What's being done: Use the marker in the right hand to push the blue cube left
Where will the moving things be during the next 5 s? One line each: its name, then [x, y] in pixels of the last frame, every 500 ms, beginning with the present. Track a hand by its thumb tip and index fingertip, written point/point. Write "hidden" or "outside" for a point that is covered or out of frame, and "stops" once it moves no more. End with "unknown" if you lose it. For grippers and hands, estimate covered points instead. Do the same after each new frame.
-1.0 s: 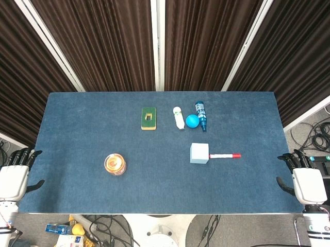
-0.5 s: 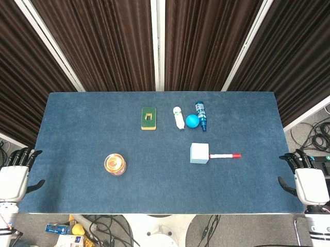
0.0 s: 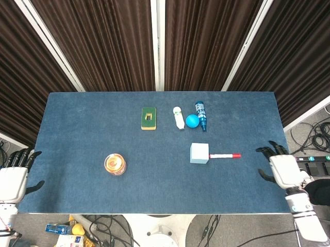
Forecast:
light blue cube: [200, 153] [200, 153] [200, 153] [200, 153] [200, 153] [197, 153] [176, 156] [171, 157] [160, 157] [143, 158] [141, 158]
white marker with red cap: [225, 156] [225, 156] [225, 156] [225, 156] [228, 154] [222, 152] [200, 152] [199, 155] [186, 156] [172, 156] [184, 154]
left robot hand: [44, 181]/[41, 152] [42, 183]/[39, 154] [41, 184]/[38, 155] [40, 184]/[37, 155] [41, 184]/[37, 155] [41, 185]/[38, 155] [39, 185]/[36, 156] [40, 185]/[37, 156] [39, 186]/[35, 156] [37, 187]/[33, 157] [39, 186]/[35, 156]
right robot hand: [258, 169]/[256, 150] [236, 162]/[232, 149] [227, 158]/[225, 148] [224, 159]/[221, 150] [229, 157]/[227, 148] [222, 155]/[219, 146] [200, 155]/[196, 146] [200, 158]/[196, 149] [186, 160]/[181, 150] [172, 159]/[167, 150] [186, 158]/[180, 147]

